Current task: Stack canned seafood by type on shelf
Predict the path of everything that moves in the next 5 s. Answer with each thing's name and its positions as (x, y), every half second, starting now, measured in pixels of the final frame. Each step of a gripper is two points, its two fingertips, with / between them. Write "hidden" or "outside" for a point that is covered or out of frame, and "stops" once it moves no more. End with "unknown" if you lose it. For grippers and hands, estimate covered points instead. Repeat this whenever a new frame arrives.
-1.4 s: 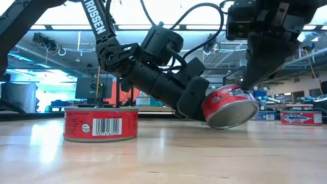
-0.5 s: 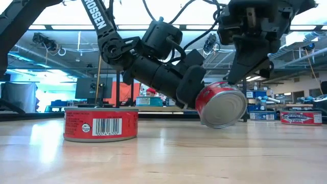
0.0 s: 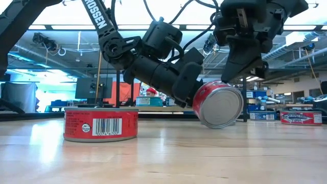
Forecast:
red tuna can: (218, 105) (222, 105) (225, 106) (228, 106) (227, 106) (227, 106) (226, 106) (224, 103) (219, 90) (213, 77) (209, 69)
robot's left gripper: (225, 110)/(225, 110) (225, 111)/(225, 111) (217, 105)/(217, 105) (198, 84)/(198, 84) (186, 94)/(186, 94) (187, 97)/(187, 97) (194, 87)/(194, 87) (193, 87)/(193, 87) (188, 94)/(188, 94) (188, 72)/(188, 72) (204, 34)/(204, 34)
robot's right gripper: (223, 82)/(223, 83) (219, 81)/(219, 81) (210, 67)/(212, 72) (215, 65)/(212, 71) (218, 58)/(214, 64) (253, 58)/(244, 68) (246, 56)/(230, 64) (235, 77)/(218, 81) (233, 94)/(218, 96) (221, 69)/(215, 71) (206, 62)/(205, 58)

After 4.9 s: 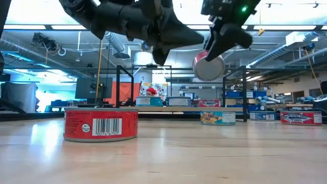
red tuna can: (208, 66) (212, 77) (216, 88) (219, 97) (218, 101) stops
robot's left gripper: (203, 39)/(203, 39) (203, 40)/(203, 40) (202, 41)/(202, 41) (202, 41)/(202, 41) (202, 42)/(202, 42) (197, 55)/(197, 55) (170, 33)/(170, 33) (145, 50)/(145, 50) (108, 54)/(108, 54) outside outside
robot's right gripper: (207, 60)/(205, 56) (211, 84)/(211, 80) (214, 92)/(214, 88) (212, 95)/(213, 91) (210, 89)/(210, 86) (206, 83)/(206, 83) (186, 44)/(186, 44) (173, 39)/(173, 40) (212, 47)/(212, 47) (205, 49)/(205, 49) (198, 41)/(198, 41)

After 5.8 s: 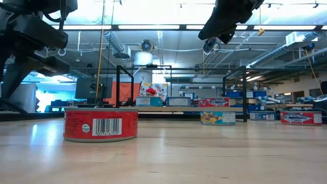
red can with barcode: (101, 125) (101, 125) (101, 125) (101, 125) (101, 125) (101, 125) (108, 126) (114, 127) stops
blue tuna can: hidden hidden hidden (30, 120) (62, 120) (62, 120) (115, 121) (168, 122) (181, 121) stops
robot's left gripper: (1, 98)/outside outside outside (70, 107)/(70, 107) (108, 97)/(108, 97) (74, 100)/(74, 100) (117, 113)/(117, 113) (181, 115)/(181, 115) (185, 74)/(185, 74) (169, 99)/(169, 99) (171, 115)/(171, 115)
robot's right gripper: (201, 37)/(201, 37) (198, 34)/(198, 34) (200, 34)/(200, 34) (224, 22)/(224, 22) (238, 18)/(238, 18) (241, 18)/(241, 18) (250, 17)/(250, 18) (253, 17)/(253, 17) (249, 22)/(249, 23) (202, 76)/(202, 76) (194, 115)/(194, 115)

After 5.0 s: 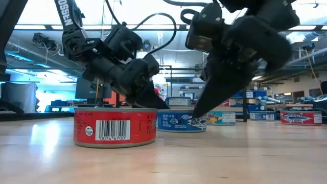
blue tuna can: (181, 121) (176, 109) (175, 102) (179, 106) (185, 106) (191, 106) (197, 106) (201, 106) (207, 106) (212, 105) (202, 96)
robot's left gripper: (171, 114)/(171, 114) (171, 116)/(171, 116) (171, 115)/(171, 115) (170, 112)/(170, 112) (162, 82)/(163, 79) (168, 75)/(175, 66) (166, 79)/(173, 71) (167, 63)/(168, 59) (164, 64)/(165, 62) (163, 67)/(163, 65) (166, 62)/(166, 61)
robot's right gripper: (196, 116)/(196, 116) (182, 99)/(182, 99) (176, 79)/(176, 79) (178, 72)/(178, 73) (194, 39)/(195, 43) (199, 42)/(200, 45) (206, 49)/(205, 54) (212, 65)/(204, 70) (211, 84)/(200, 85) (214, 94)/(205, 95) (195, 70)/(192, 68)

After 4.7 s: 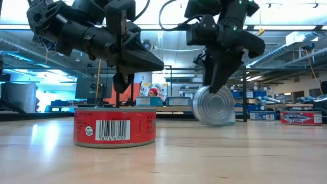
blue tuna can: (213, 105) (193, 88) (177, 76) (176, 85) (178, 87) (179, 89) (179, 92) stops
robot's left gripper: (163, 67)/(163, 65) (166, 59)/(166, 59) (159, 61)/(159, 61) (159, 61)/(159, 61) (159, 62)/(159, 61) (159, 61)/(159, 61) (159, 60)/(159, 60) (159, 60)/(159, 60) (158, 62)/(158, 61) (153, 56)/(153, 56) (148, 73)/(148, 72)
robot's right gripper: (213, 91)/(206, 92) (183, 62)/(182, 58) (175, 76)/(175, 72) (174, 82)/(174, 78) (176, 84)/(176, 80) (178, 88)/(178, 84) (178, 90)/(177, 85) (179, 88)/(177, 83) (166, 57)/(166, 57) (158, 60)/(158, 60) (194, 40)/(194, 40)

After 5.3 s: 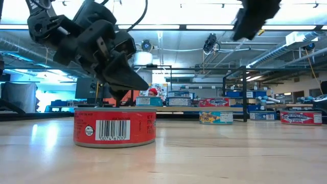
red albacore tuna can: (301, 118) (301, 118) (298, 118) (296, 118) (293, 118) (249, 96) (244, 103) (249, 119) (250, 123) (248, 123) (246, 123)
robot's left gripper: (147, 87)/(147, 87) (169, 72)/(169, 72) (168, 72)/(168, 72) (162, 77)/(162, 77) (164, 77)/(164, 77) (165, 73)/(165, 73) (163, 70)/(163, 69) (169, 60)/(169, 58) (176, 62)/(176, 61) (196, 94)/(196, 94) (217, 112)/(217, 112)
robot's right gripper: (234, 40)/(234, 40) (298, 64)/(297, 65) (301, 99)/(301, 98) (292, 116)/(292, 113) (294, 117)/(295, 117) (257, 81)/(257, 82) (235, 80)/(235, 80) (235, 57)/(235, 58) (254, 60)/(254, 60) (301, 121)/(300, 121) (267, 127)/(267, 127)

